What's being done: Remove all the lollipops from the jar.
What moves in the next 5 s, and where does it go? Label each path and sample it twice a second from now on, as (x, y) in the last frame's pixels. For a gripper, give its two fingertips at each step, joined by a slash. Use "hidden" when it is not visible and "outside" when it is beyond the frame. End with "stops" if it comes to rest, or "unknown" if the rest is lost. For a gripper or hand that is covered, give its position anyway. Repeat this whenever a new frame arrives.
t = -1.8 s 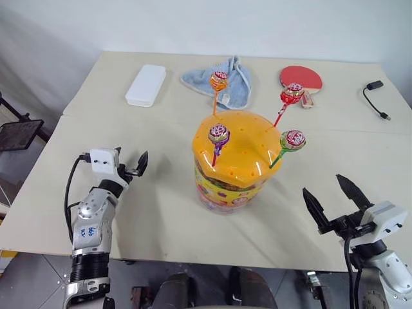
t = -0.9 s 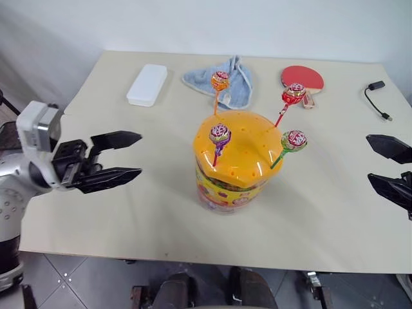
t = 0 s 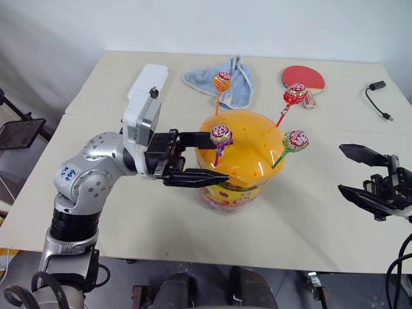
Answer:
purple lollipop: (221, 142) (137, 117) (84, 134) (110, 182) (155, 182) (158, 179) (162, 176) (161, 175) (164, 174) (160, 176) (157, 178)
orange lollipop: (221, 89) (224, 90) (226, 90) (222, 91) (214, 91) (217, 91) (221, 90) (193, 43) (102, 155) (78, 186) (84, 182)
red lollipop: (292, 100) (295, 111) (296, 118) (292, 117) (284, 116) (288, 116) (292, 116) (290, 117) (297, 119) (288, 118) (281, 117)
green lollipop: (292, 145) (277, 153) (268, 158) (264, 158) (257, 156) (261, 156) (265, 156) (264, 158) (273, 160) (265, 161) (259, 160)
left gripper: (233, 140)/(230, 177) (151, 117)/(149, 133) (99, 141)/(99, 143) (94, 196)/(100, 199) (96, 188)/(112, 195) (165, 140)/(175, 152) (234, 93)/(238, 109) (205, 51)/(206, 55) (109, 158)/(110, 160) (76, 185)/(88, 192) (78, 164)/(93, 183)
right gripper: (338, 186)/(339, 146) (336, 191)/(336, 147) (331, 195)/(332, 150) (326, 199)/(331, 156) (329, 197)/(337, 156) (344, 187)/(358, 145) (359, 177)/(380, 135) (353, 174)/(373, 132) (329, 181)/(341, 142) (315, 178)/(325, 144) (301, 161)/(309, 129)

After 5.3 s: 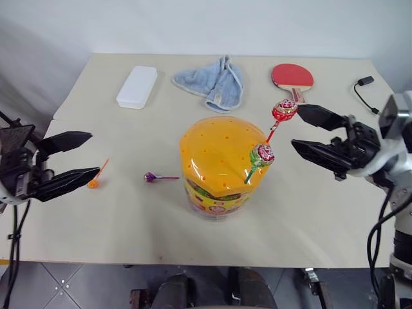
orange lollipop: (97, 176) (101, 175) (98, 175) (97, 175) (101, 173) (101, 172) (104, 171) (105, 171) (105, 171) (103, 172) (100, 173)
red lollipop: (281, 117) (303, 97) (332, 93) (338, 181) (339, 183) (339, 183) (342, 184) (342, 184) (342, 184) (340, 182) (337, 181)
green lollipop: (260, 160) (263, 161) (263, 161) (259, 159) (265, 160) (265, 160) (271, 158) (311, 133) (369, 114) (368, 151) (368, 188)
left gripper: (92, 135)/(100, 169) (124, 139)/(130, 174) (141, 143)/(146, 179) (152, 145)/(155, 181) (146, 139)/(148, 174) (143, 142)/(141, 177) (153, 143)/(149, 180) (159, 144)/(155, 183) (161, 146)/(159, 185) (150, 148)/(153, 183) (138, 150)/(147, 180)
right gripper: (291, 141)/(295, 107) (288, 111)/(292, 90) (315, 96)/(317, 93) (330, 185)/(335, 181) (327, 186)/(339, 174) (298, 169)/(300, 137) (258, 179)/(259, 152) (292, 146)/(293, 141) (352, 123)/(357, 116) (350, 147)/(363, 130) (349, 171)/(369, 145)

